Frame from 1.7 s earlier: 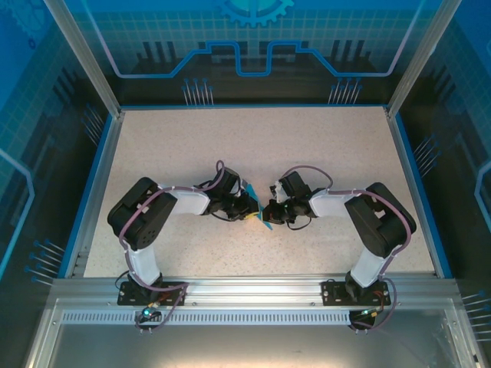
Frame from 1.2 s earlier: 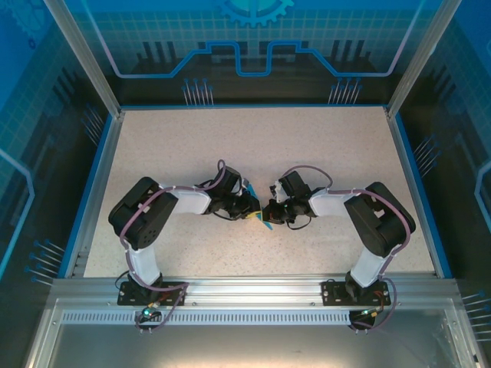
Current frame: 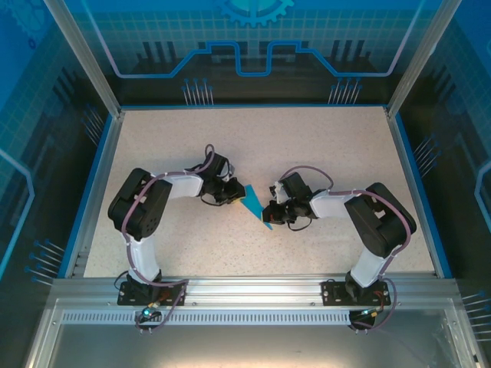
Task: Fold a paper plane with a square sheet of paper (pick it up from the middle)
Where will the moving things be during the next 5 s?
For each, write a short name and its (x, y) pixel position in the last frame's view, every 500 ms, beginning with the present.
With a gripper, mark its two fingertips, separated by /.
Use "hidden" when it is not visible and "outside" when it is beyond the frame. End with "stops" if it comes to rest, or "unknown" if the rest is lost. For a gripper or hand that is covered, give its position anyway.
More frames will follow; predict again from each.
robot's left gripper: (242, 198)/(244, 197) (233, 190)/(235, 189) (232, 184)/(235, 183) (258, 214)/(259, 214) (257, 218)/(258, 217) (258, 217)/(258, 217) (259, 210)/(260, 209) (259, 211)/(260, 210) (255, 211)/(256, 211) (242, 200)/(243, 199) (227, 189)/(230, 188)

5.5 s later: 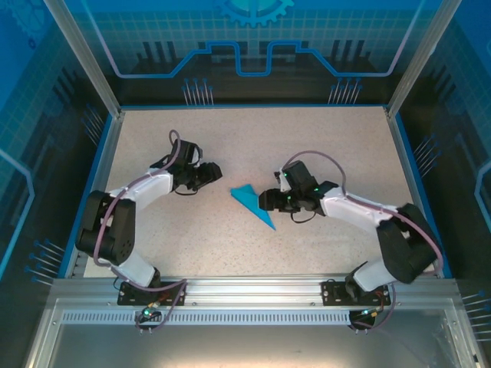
blue paper plane: (252, 203) (252, 203) (252, 203) (252, 203) (252, 203) (252, 202) (260, 184) (267, 189) (269, 201) (267, 208) (267, 208)
robot's left gripper: (208, 182)/(219, 176) (222, 199)/(245, 194) (243, 196)/(264, 198) (243, 198)/(255, 200) (243, 205)/(251, 205) (246, 205)/(247, 205) (249, 183)/(249, 183) (256, 181)/(256, 181) (258, 199)/(258, 199) (255, 206)/(255, 206) (256, 205)/(256, 205)
robot's right gripper: (261, 204)/(275, 205) (287, 204)/(308, 208) (303, 210)/(327, 217) (305, 210)/(328, 218) (304, 212)/(327, 220) (303, 213)/(326, 220) (303, 212)/(325, 220) (302, 210)/(325, 218) (295, 207)/(318, 215) (267, 209)/(283, 210) (264, 215)/(278, 214)

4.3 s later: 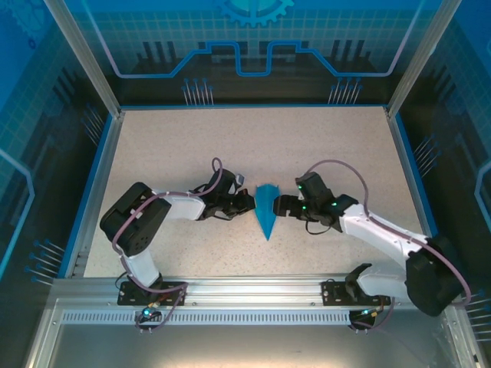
blue paper plane: (267, 208) (267, 208) (267, 208) (267, 208) (268, 207) (268, 206) (267, 203) (262, 183) (257, 167) (250, 168) (248, 169)
robot's left gripper: (255, 206)/(255, 206) (256, 205)/(256, 205) (256, 205)/(256, 205) (256, 205)/(256, 205) (254, 206)/(257, 205) (239, 199)/(246, 196) (234, 203)/(241, 199) (211, 205)/(227, 197) (192, 209)/(216, 199) (191, 210)/(215, 200) (180, 197)/(206, 188)
robot's right gripper: (277, 207)/(299, 210) (264, 211)/(278, 211) (261, 214)/(274, 214) (262, 217)/(275, 217) (265, 217)/(271, 217) (266, 216)/(270, 216) (269, 218)/(272, 218) (263, 197)/(264, 197) (258, 179)/(259, 179) (252, 179)/(255, 178) (255, 154)/(278, 153)

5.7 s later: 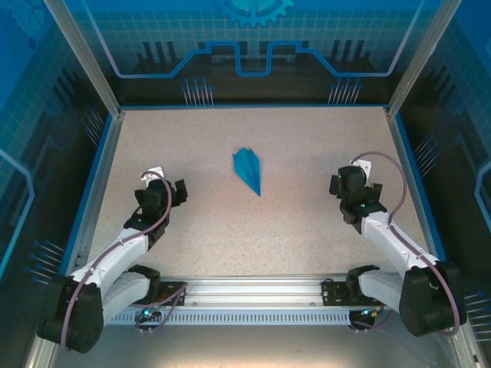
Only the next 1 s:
robot's left gripper: (148, 188)/(176, 182) (156, 177)/(182, 176) (163, 175)/(188, 175)
robot's right gripper: (342, 180)/(370, 186) (333, 177)/(361, 179) (322, 176)/(348, 175)

